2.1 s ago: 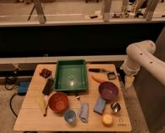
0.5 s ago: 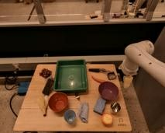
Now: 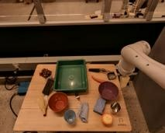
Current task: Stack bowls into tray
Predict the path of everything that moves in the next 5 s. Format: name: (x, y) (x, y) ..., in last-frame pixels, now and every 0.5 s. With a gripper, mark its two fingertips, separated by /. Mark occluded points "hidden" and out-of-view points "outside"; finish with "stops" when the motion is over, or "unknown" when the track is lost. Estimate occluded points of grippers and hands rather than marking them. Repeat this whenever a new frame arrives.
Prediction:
purple bowl: (109, 91) (109, 91) (109, 91) (109, 91) (109, 91) (109, 91) (108, 91) (105, 90) (101, 90) (98, 89) (95, 89)
robot's right gripper: (121, 86)/(115, 69) (117, 86)/(110, 69) (126, 88)/(118, 71) (134, 94)/(123, 77) (124, 99)/(113, 82) (120, 105)/(110, 89) (120, 104)/(110, 89) (117, 104)/(107, 90) (114, 100)/(111, 95) (111, 93)/(111, 92) (108, 90)/(107, 89)

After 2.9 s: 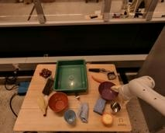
purple bowl: (109, 91) (105, 90) (102, 90) (99, 89) (96, 89) (92, 88) (89, 88) (86, 87) (83, 87) (79, 86) (76, 86)
robot's right gripper: (121, 104)/(111, 88) (118, 104)/(107, 90) (114, 101)/(110, 94) (112, 94)/(111, 93) (109, 91)/(108, 90) (106, 89)/(105, 88) (100, 87)/(99, 86) (95, 88)/(94, 87) (92, 89)/(91, 88) (88, 89)/(87, 89) (85, 91)/(84, 90)

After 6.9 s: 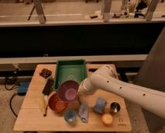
purple bowl: (69, 91) (68, 92) (63, 96) (60, 99) (59, 99) (58, 100) stops
robot's right gripper: (79, 95)/(78, 94) (78, 95)/(76, 95) (73, 98)/(72, 98) (71, 100)/(69, 100) (73, 103)/(61, 100) (73, 104)/(56, 100) (73, 103)/(57, 99) (72, 106)/(57, 103) (71, 102)/(60, 99) (68, 103)/(64, 102) (73, 93)/(70, 92)

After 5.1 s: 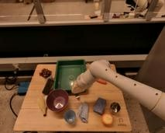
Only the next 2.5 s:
robot's right gripper: (74, 93)/(69, 91) (77, 99)/(62, 96) (79, 101)/(62, 98) (79, 102)/(64, 99) (78, 103)/(63, 100) (75, 104)/(60, 100)

